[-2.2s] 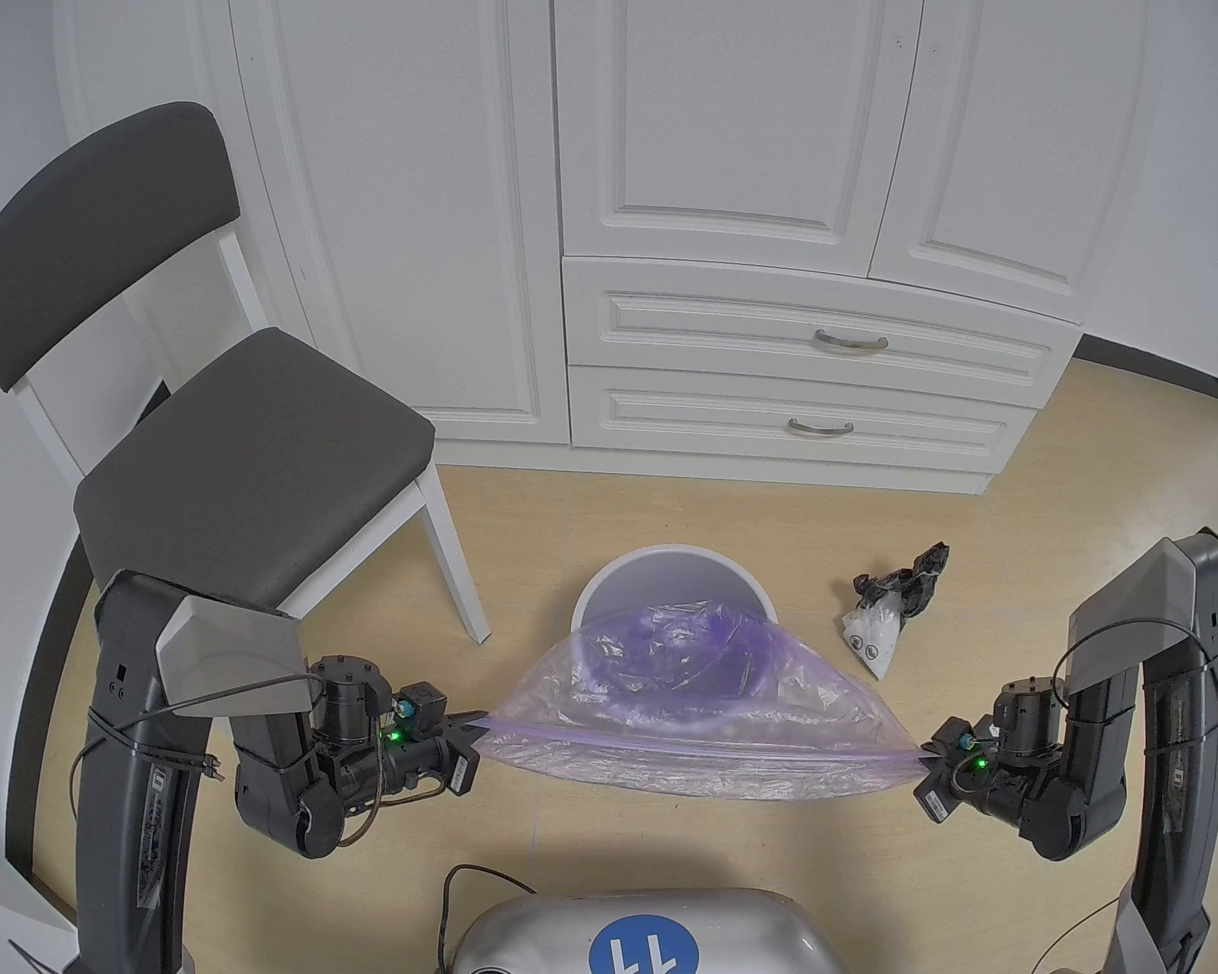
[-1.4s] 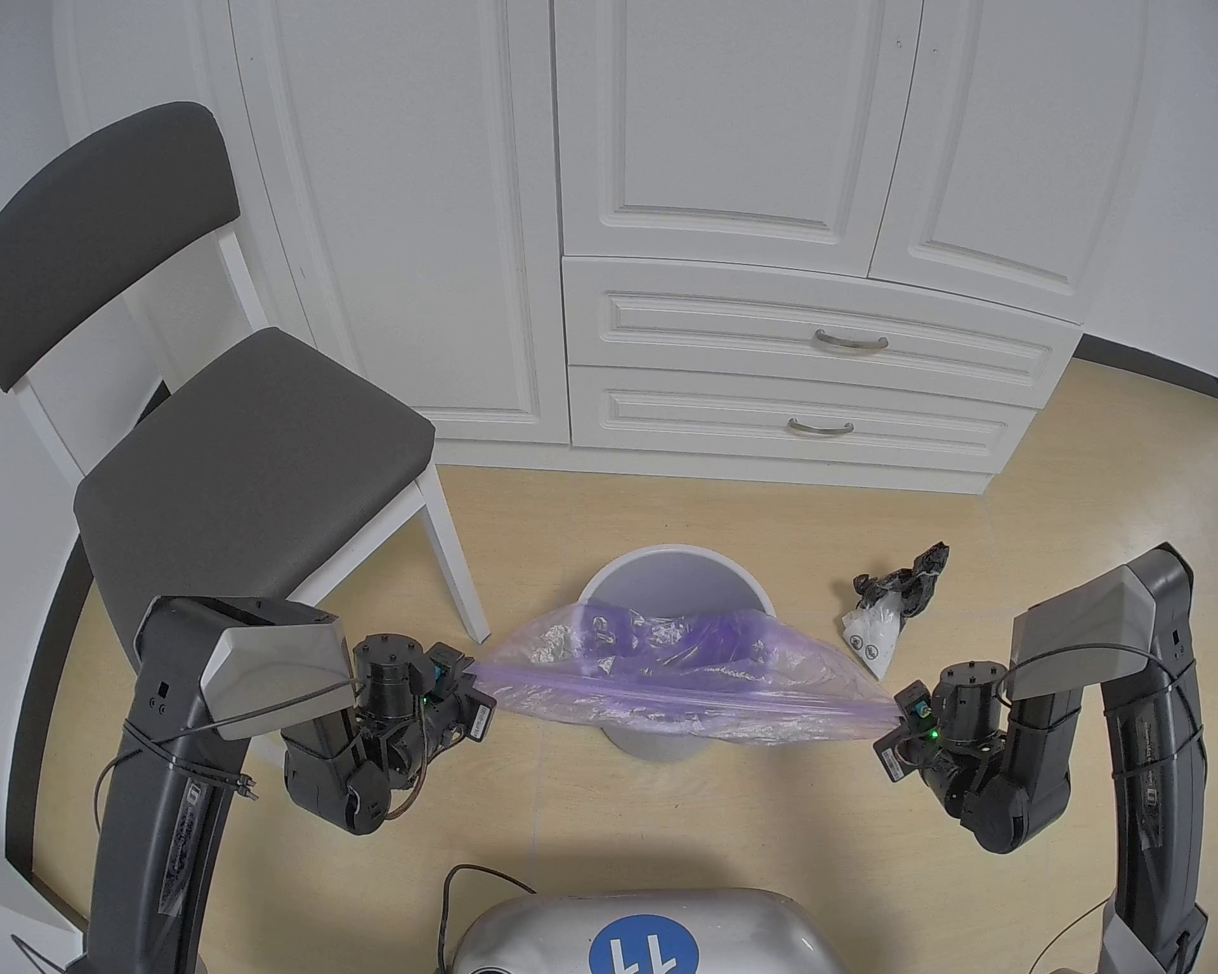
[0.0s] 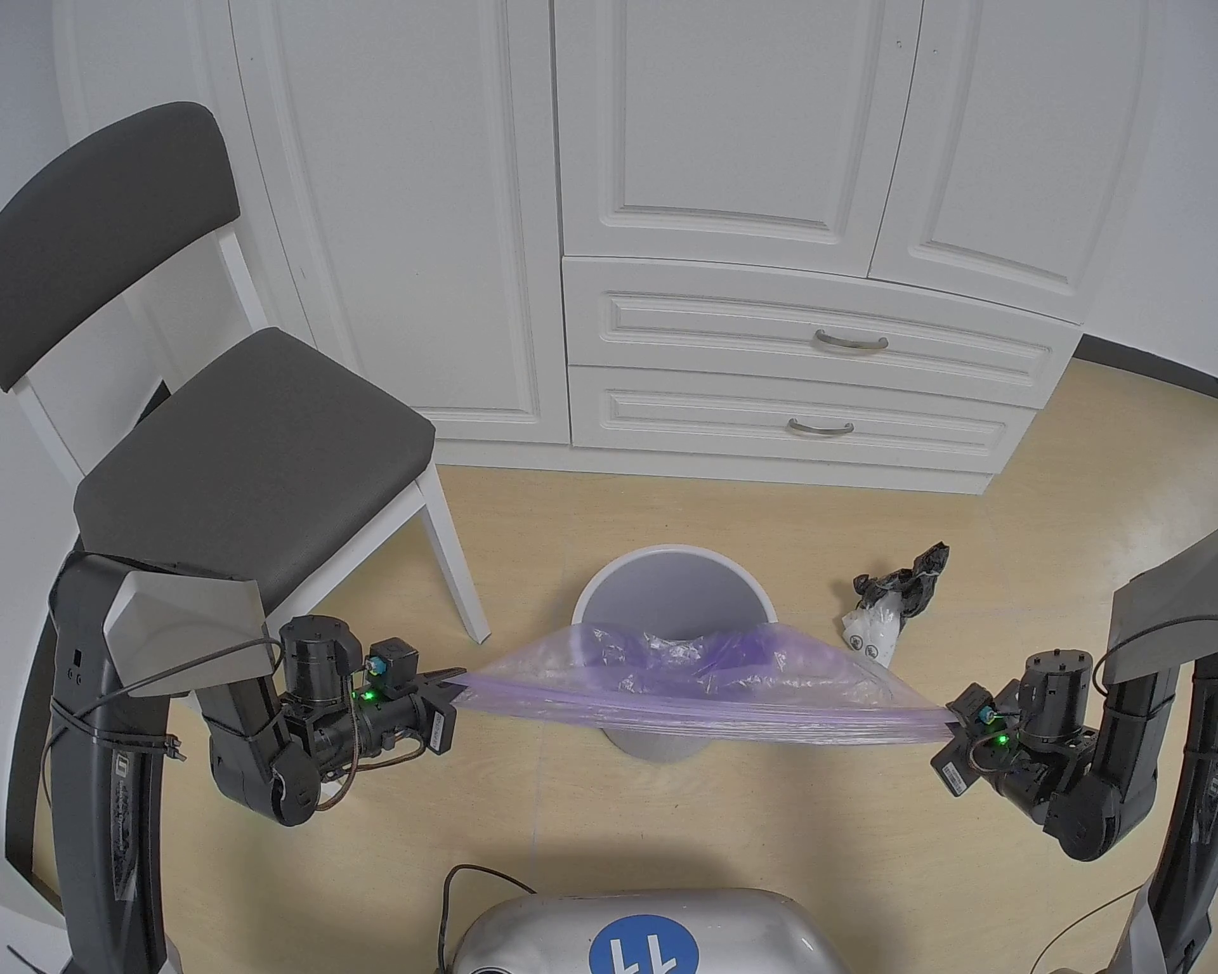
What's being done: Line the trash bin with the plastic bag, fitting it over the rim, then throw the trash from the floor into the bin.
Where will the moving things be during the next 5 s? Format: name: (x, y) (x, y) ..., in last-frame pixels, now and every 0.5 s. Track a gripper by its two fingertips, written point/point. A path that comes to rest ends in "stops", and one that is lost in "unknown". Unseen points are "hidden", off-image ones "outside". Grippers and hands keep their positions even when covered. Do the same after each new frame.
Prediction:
purple plastic bag: (700, 687) (697, 702) (683, 692) (685, 658) (690, 645) (698, 641) (703, 644) (702, 653) stops
gray trash bin: (674, 651) (674, 651) (674, 651) (677, 621) stops
robot's left gripper: (441, 668)/(445, 670) (452, 693)/(455, 695) (463, 694)/(466, 697) (464, 642)/(468, 644) (461, 662)/(464, 665) (505, 605)/(509, 607) (522, 609)/(526, 611) (483, 655)/(487, 657) (507, 689)/(510, 691) (500, 659)/(504, 661) (504, 642)/(508, 643)
robot's right gripper: (967, 714)/(971, 711) (956, 746)/(959, 742) (919, 735)/(922, 731) (918, 695)/(921, 692) (931, 680)/(934, 677) (904, 637)/(908, 635) (902, 630)/(906, 627) (934, 645)/(938, 642) (908, 685)/(912, 682) (907, 667)/(910, 664) (910, 651)/(913, 648)

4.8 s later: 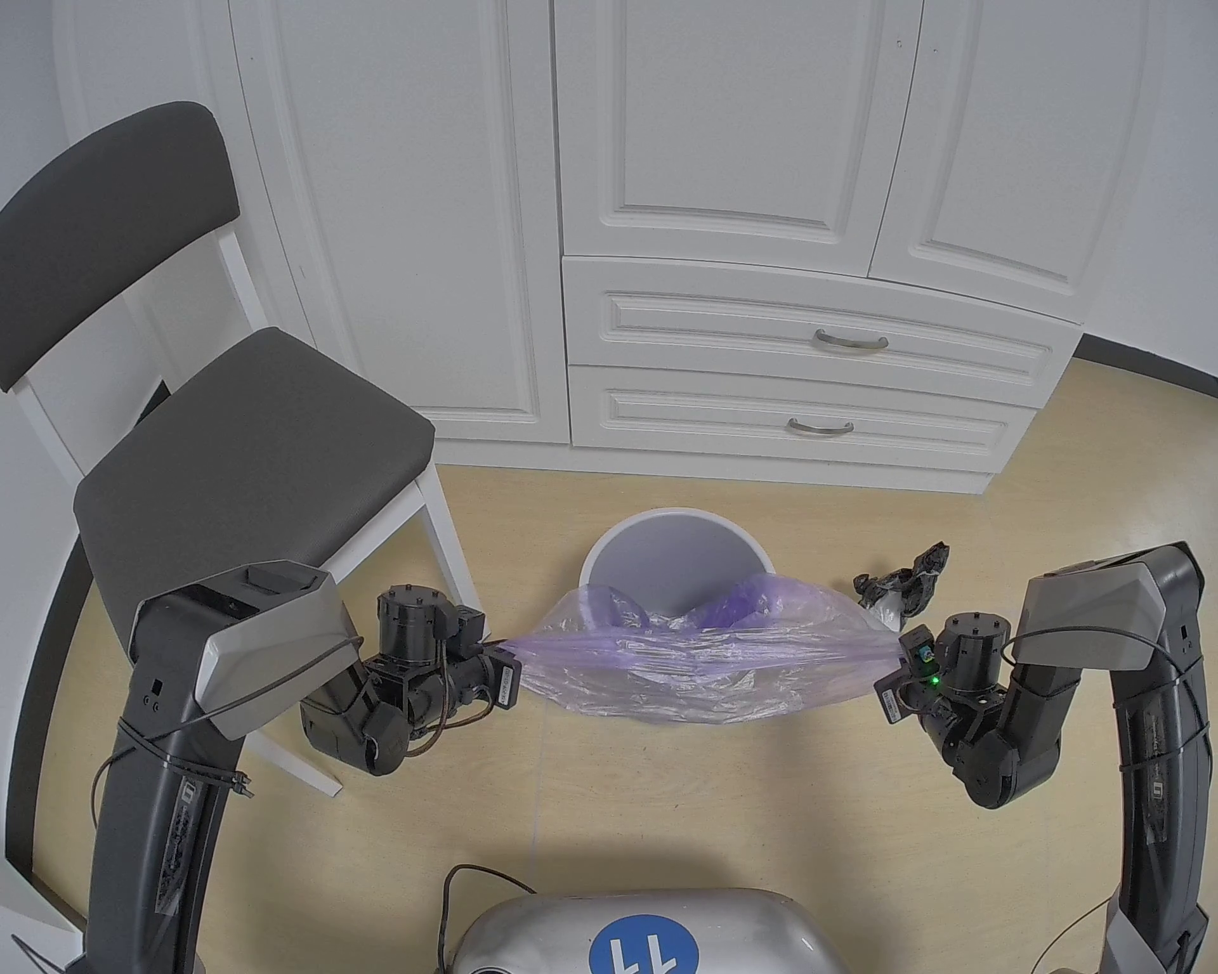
purple plastic bag: (704, 654) (703, 659) (701, 663) (701, 662) (703, 644) (704, 636) (703, 639) (700, 643) (690, 641) (680, 638) (678, 634)
robot's left gripper: (508, 643)/(512, 645) (498, 671)/(501, 673) (473, 687)/(476, 690) (486, 681)/(490, 683) (512, 636)/(516, 637) (511, 623)/(515, 624) (504, 626)/(508, 626) (500, 615)/(504, 616) (500, 602)/(505, 603) (506, 578)/(510, 579) (510, 570)/(515, 571)
robot's right gripper: (904, 650)/(908, 648) (926, 654)/(930, 651) (950, 665)/(953, 662) (925, 659)/(928, 656) (902, 623)/(905, 621) (901, 610)/(905, 608) (859, 657)/(923, 615) (902, 637)/(952, 606) (829, 597)/(907, 571) (713, 644)/(798, 590) (682, 700)/(758, 639)

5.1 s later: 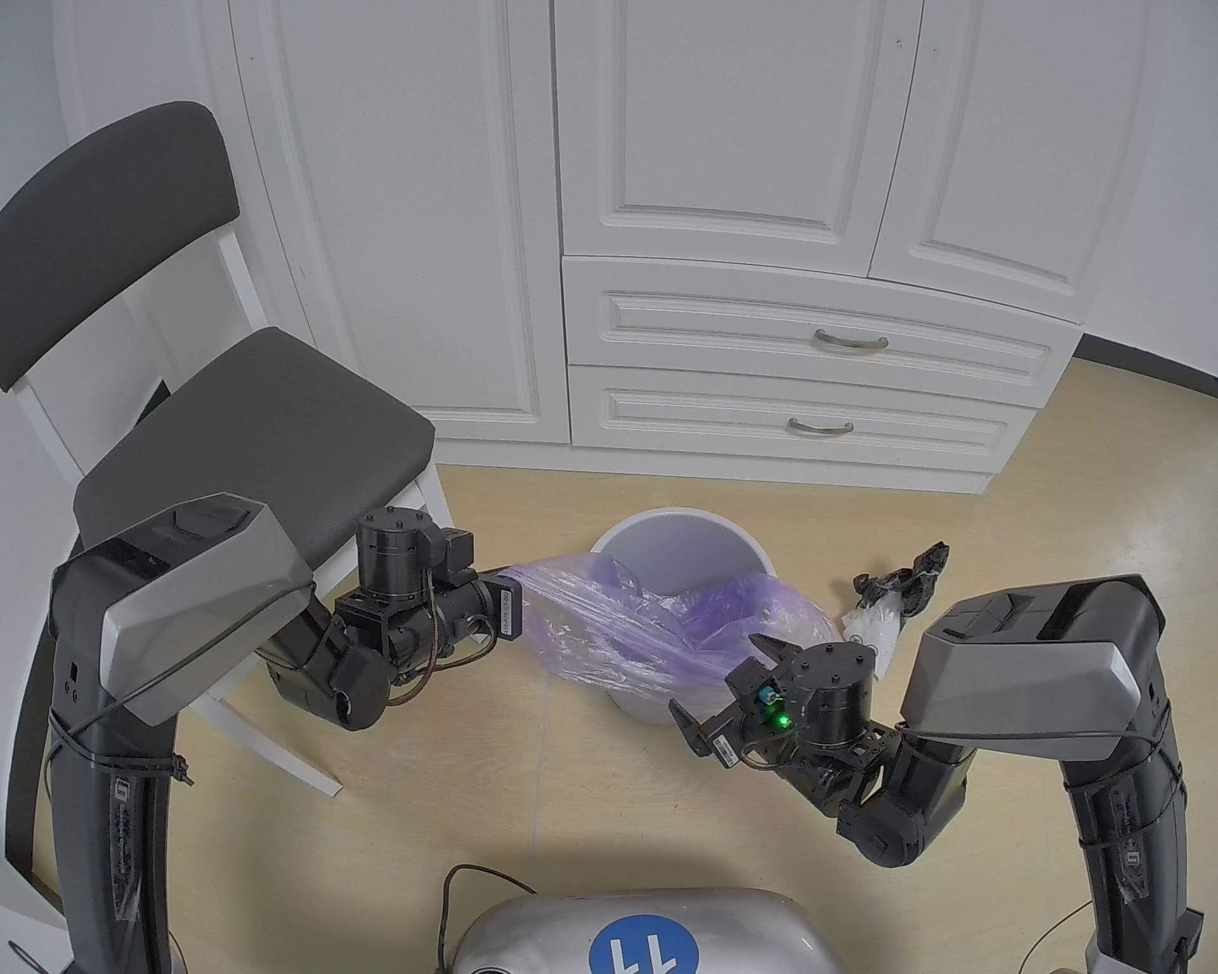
purple plastic bag: (678, 633) (682, 637) (685, 640) (678, 639) (666, 621) (665, 611) (662, 601) (657, 595) (652, 613) (658, 631) (665, 638)
robot's left gripper: (512, 571)/(516, 572) (515, 572)/(519, 573) (480, 563)/(559, 582) (478, 572)/(556, 593) (468, 620)/(537, 660) (470, 623)/(538, 673) (486, 587)/(557, 648) (495, 589)/(567, 653) (496, 591)/(568, 655) (502, 601)/(573, 665) (507, 610)/(578, 672)
robot's right gripper: (678, 701)/(753, 640) (653, 694)/(724, 634) (663, 671)/(704, 638) (683, 632)/(686, 630) (681, 543)/(685, 541) (668, 517)/(672, 514) (682, 466)/(686, 464) (662, 455)/(673, 450) (632, 499)/(711, 453) (674, 573)/(752, 516) (655, 611)/(742, 552)

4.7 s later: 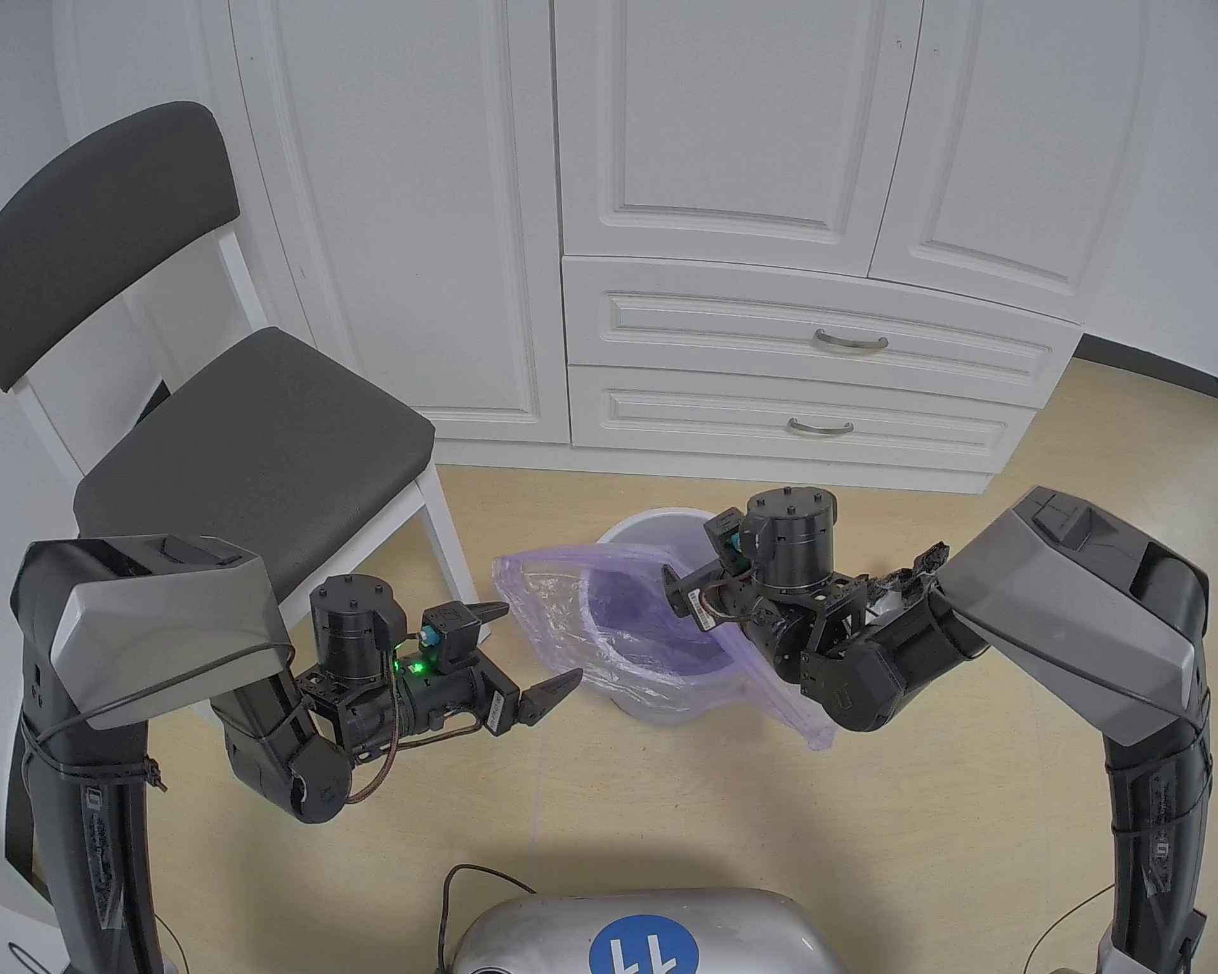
purple plastic bag: (660, 635) (668, 639) (675, 639) (676, 639) (675, 639) (675, 642) (678, 648) (680, 654) (673, 657) (674, 664) (682, 652)
robot's left gripper: (504, 607)/(575, 669) (502, 605)/(574, 666) (498, 599)/(570, 659) (491, 595)/(563, 654) (491, 592)/(563, 650) stops
robot's right gripper: (671, 566)/(756, 518) (649, 664)/(732, 596) (624, 696)/(705, 622) (588, 799)/(673, 741) (583, 696)/(671, 675) (616, 644)/(700, 633) (620, 650)/(702, 637) (652, 679)/(731, 658) (676, 671)/(753, 650) (617, 732)/(698, 701) (616, 712)/(698, 684)

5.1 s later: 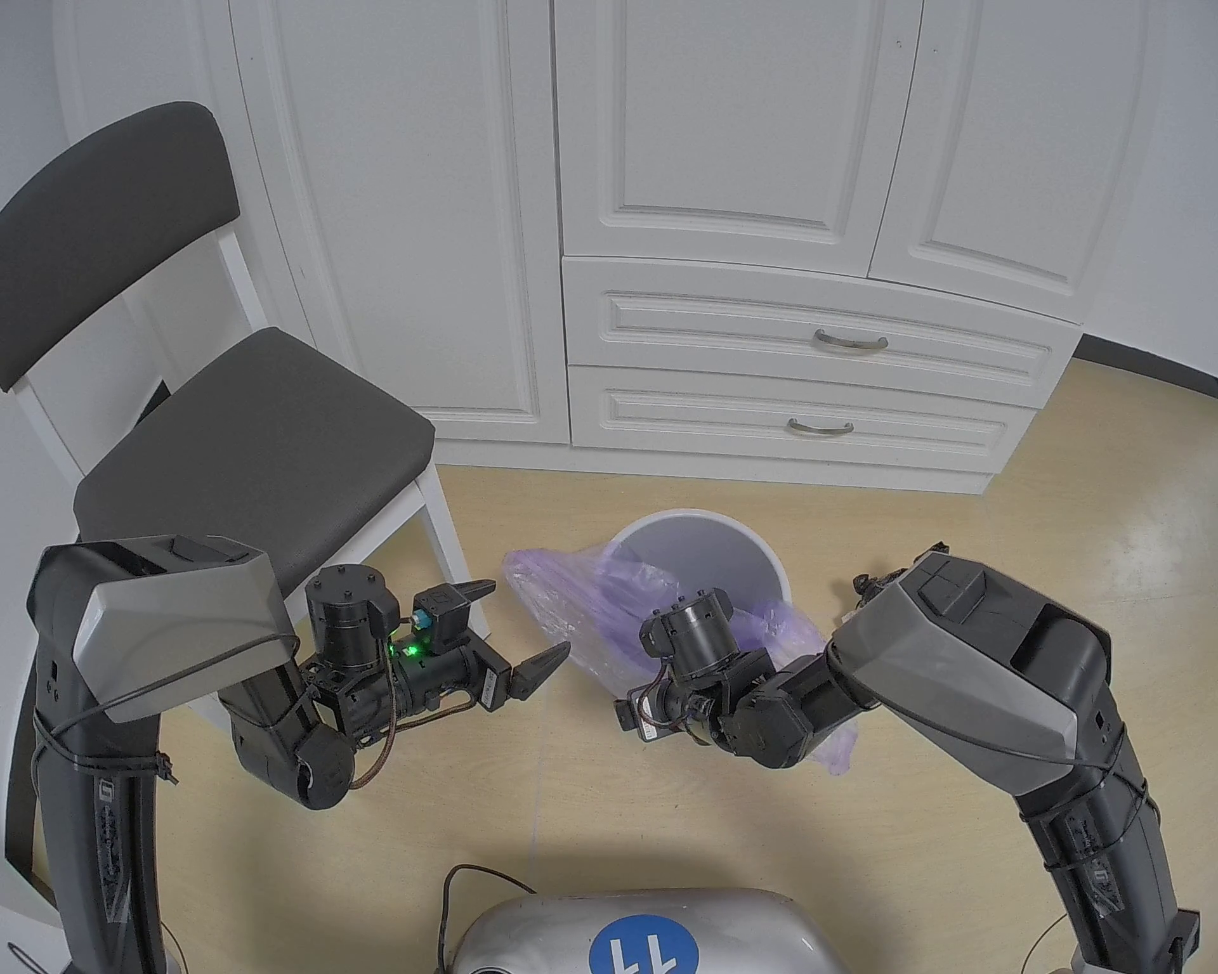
purple plastic bag: (683, 647) (674, 630) (672, 630) (673, 629) (673, 628) (688, 643) (711, 668) (703, 717) (680, 760) (666, 773) (657, 775)
gray trash bin: (689, 614) (679, 613) (679, 613) (679, 613) (679, 613) (686, 626) (698, 648) (686, 689) (665, 724) (657, 735) (659, 737)
robot's left gripper: (491, 585)/(563, 642) (490, 585)/(562, 642) (488, 584)/(560, 642) (485, 581)/(557, 639) (478, 578)/(551, 634) (475, 576)/(547, 632) (474, 574)/(546, 630) (472, 566)/(546, 623) stops
robot's right gripper: (622, 704)/(703, 677) (613, 650)/(691, 616) (601, 672)/(673, 628) (596, 702)/(665, 658) (613, 691)/(679, 648) (655, 662)/(666, 655) (646, 673)/(656, 666) (632, 748)/(641, 739) (600, 783)/(609, 773) (569, 838)/(624, 769) (564, 853)/(625, 775)

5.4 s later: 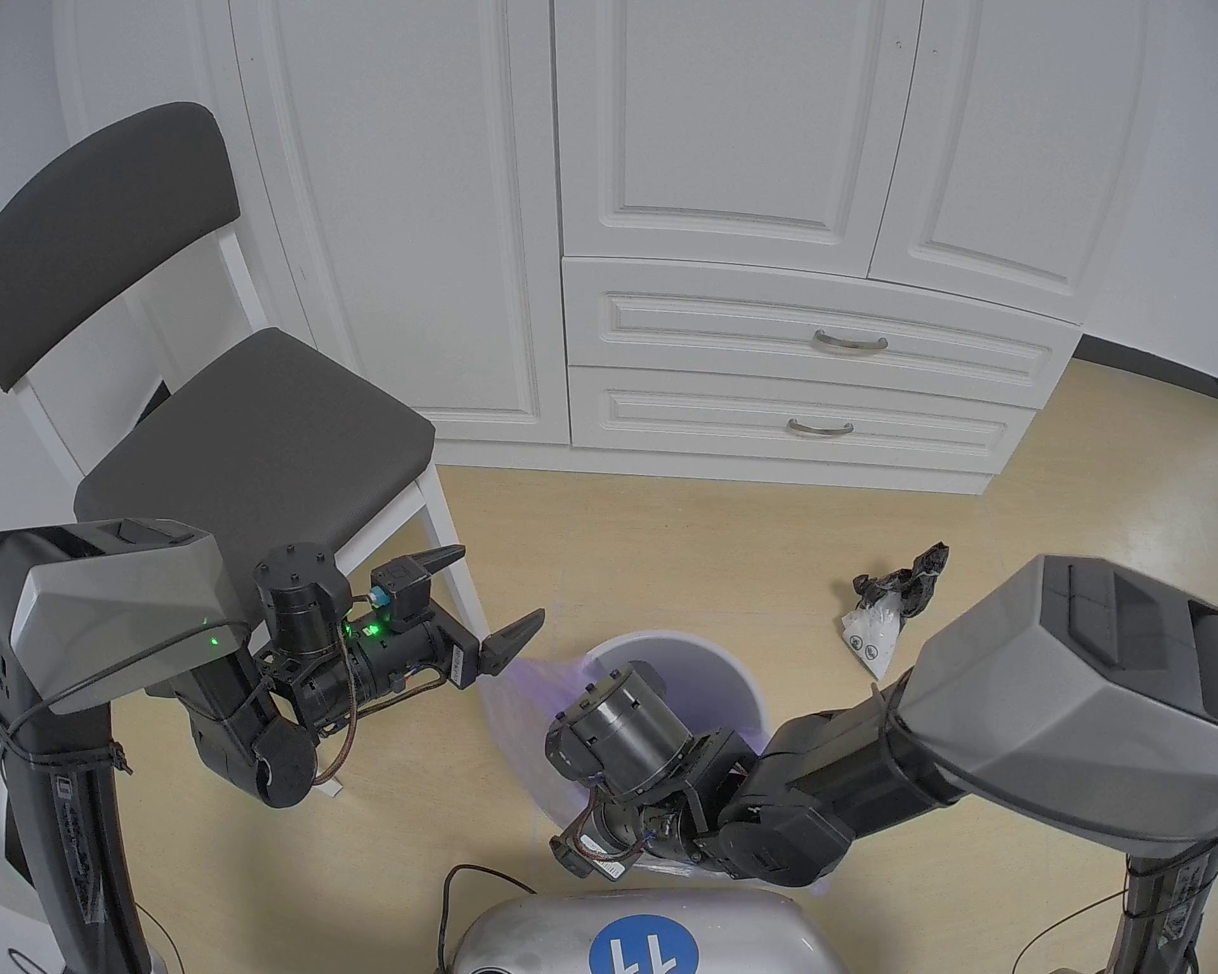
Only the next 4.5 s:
purple plastic bag: (649, 776) (651, 774) (651, 774) (651, 774) (651, 774) (651, 765) (646, 739) (644, 714) stops
robot's right gripper: (562, 838)/(635, 757) (573, 794)/(641, 720) (616, 771)/(682, 700) (617, 789)/(680, 719) (609, 804)/(671, 732) (659, 729)/(662, 725) (690, 638)/(693, 635) (714, 570)/(723, 564) (680, 608)/(753, 558) (615, 691)/(673, 609)

